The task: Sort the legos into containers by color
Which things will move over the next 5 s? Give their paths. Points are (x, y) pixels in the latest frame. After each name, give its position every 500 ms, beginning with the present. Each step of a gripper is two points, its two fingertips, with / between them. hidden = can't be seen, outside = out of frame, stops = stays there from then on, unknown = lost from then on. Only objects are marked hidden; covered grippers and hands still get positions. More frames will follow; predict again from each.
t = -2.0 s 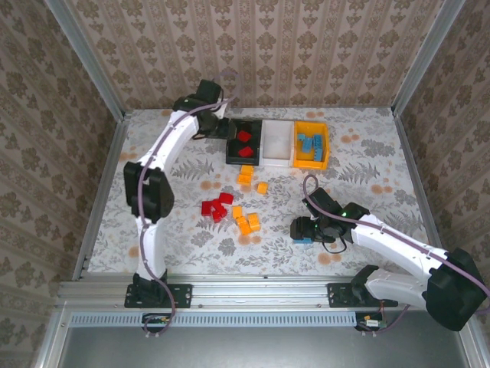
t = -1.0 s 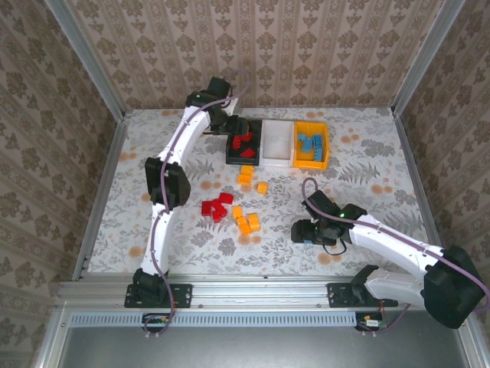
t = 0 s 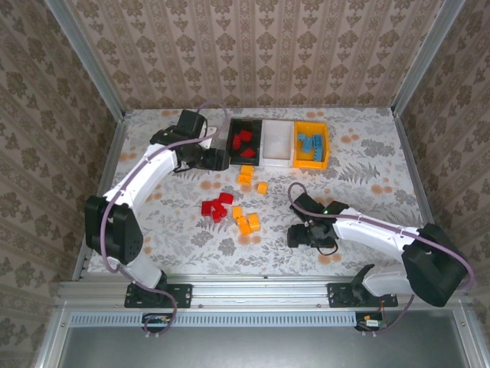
robot's left gripper: (208, 163)/(226, 164) (200, 174)/(218, 175) (204, 192)/(221, 194) (200, 210)/(218, 212) (199, 212)/(218, 213) (198, 212)/(217, 213) (211, 213)/(230, 215) (231, 223)/(251, 227) (234, 224)/(252, 227) (235, 225)/(247, 228) (232, 219)/(243, 221)
robot's right gripper: (294, 242)/(317, 242) (295, 237)/(310, 237) (300, 195)/(317, 195) (303, 139)/(319, 139) (307, 129)/(323, 130) (304, 120)/(323, 122) (284, 138)/(306, 139) (289, 196)/(310, 198) (290, 201)/(311, 204) stops

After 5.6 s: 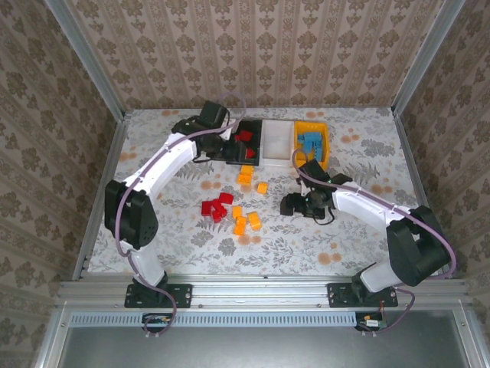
long orange lego brick: (254, 221) hidden hidden hidden hidden (275, 145) (273, 141) stops
long orange lego brick: (240, 225) (240, 225) (240, 225) (240, 225) (240, 225) (240, 225) hidden hidden (242, 225) (245, 146) (270, 137)
robot's left gripper: (229, 156)/(242, 156) (212, 202)/(226, 203) (201, 212)/(216, 212) (206, 222)/(222, 224) (217, 226)/(233, 228) (226, 231)/(242, 234) (232, 227)/(249, 231) (240, 226)/(251, 229) (241, 223)/(250, 225) (244, 142)/(253, 143) (267, 136)/(275, 136)
robot's right gripper: (284, 212)/(305, 214) (255, 235)/(275, 230) (252, 230)/(263, 226) (261, 209)/(269, 207) (270, 143)/(279, 143) (271, 140)/(286, 140) (280, 141)/(298, 143) (296, 185)/(315, 188) (293, 181)/(311, 184) (297, 194)/(315, 198) (300, 204)/(319, 208)

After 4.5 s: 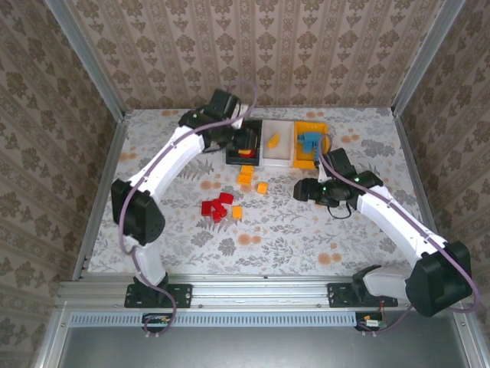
long orange lego brick: (245, 146) (270, 137) (279, 143) (281, 141) (281, 141) (281, 141) (281, 141) hidden hidden (281, 141) (281, 141)
small orange lego brick: (262, 188) (262, 188) (262, 188) (262, 188) (262, 188) (263, 189) (269, 190) hidden hidden (276, 156) (276, 156)
robot's left gripper: (244, 144)/(253, 145) (267, 136)/(275, 135) (269, 137)/(282, 134) (236, 146)/(252, 146) (197, 191)/(215, 190) (192, 199)/(210, 198) (192, 203)/(210, 202) (200, 213)/(217, 211) (211, 221)/(229, 222) (221, 222)/(240, 224) (232, 217)/(251, 220)
robot's right gripper: (297, 194)/(315, 197) (300, 204)/(319, 208) (298, 204)/(318, 208) (275, 202)/(295, 203) (254, 190)/(273, 188) (258, 189)/(270, 188) (265, 187)/(274, 186) (278, 140)/(287, 140) (278, 138)/(286, 138) (271, 137)/(288, 139) (287, 158)/(305, 160)

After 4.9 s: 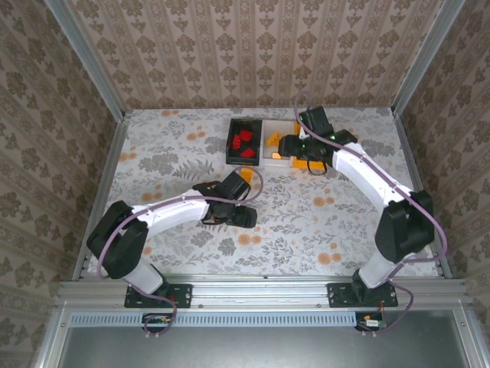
robot's left gripper: (232, 218)/(251, 222) (232, 213)/(251, 217) (232, 212)/(247, 216) (239, 211)/(249, 214) (265, 157)/(274, 160) (272, 139)/(281, 142) (259, 135)/(280, 142) (230, 165)/(254, 173) (233, 176)/(256, 182) (236, 180)/(252, 183) (235, 185)/(246, 188)
robot's right gripper: (283, 148)/(300, 151) (296, 175)/(313, 177) (294, 176)/(311, 180) (294, 178)/(311, 181) (298, 187)/(315, 191) (309, 207)/(326, 211) (309, 209)/(326, 214) (298, 211)/(315, 215) (295, 213)/(312, 216) stops

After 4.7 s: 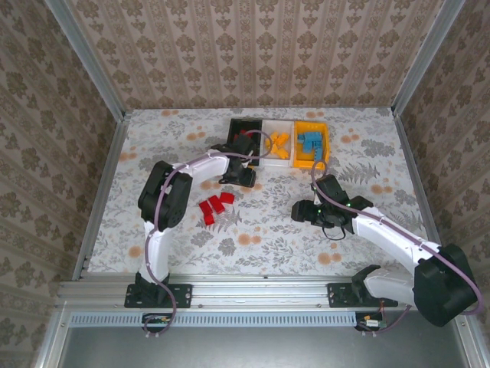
robot's left gripper: (237, 181)/(249, 183) (235, 181)/(247, 183) (255, 144)/(268, 147) (269, 139)/(282, 143) (269, 133)/(285, 139) (249, 143)/(267, 150) (235, 178)/(253, 185) (234, 175)/(252, 180) (237, 170)/(254, 175) (239, 171)/(250, 174) (233, 189)/(244, 191)
robot's right gripper: (295, 214)/(312, 217) (293, 213)/(310, 217) (292, 216)/(309, 219) (296, 222)/(313, 227) (298, 224)/(315, 229) (292, 222)/(309, 225) (286, 224)/(304, 227) (287, 224)/(304, 227) (282, 225)/(300, 227) stops

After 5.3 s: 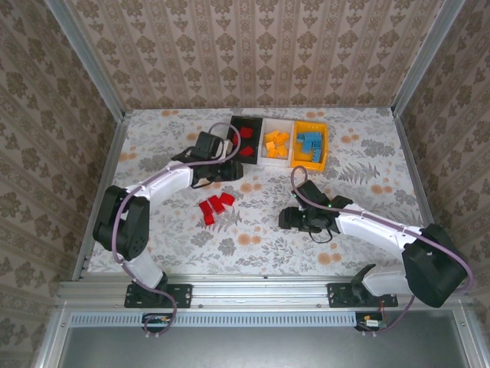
robot's left gripper: (230, 174)/(241, 173) (262, 122)/(271, 119) (278, 135)/(287, 131) (277, 135)/(288, 131) (275, 128)/(287, 124) (245, 129)/(259, 127) (193, 167)/(211, 164) (167, 205)/(187, 199) (166, 209)/(186, 203) stops
robot's right gripper: (283, 222)/(301, 224) (289, 220)/(307, 222) (299, 225)/(318, 227) (299, 225)/(319, 227) (299, 225)/(318, 228) (287, 206)/(306, 209) (245, 195)/(263, 193) (227, 215)/(239, 204) (229, 210)/(237, 199) (229, 203)/(236, 194) (228, 197)/(232, 192)

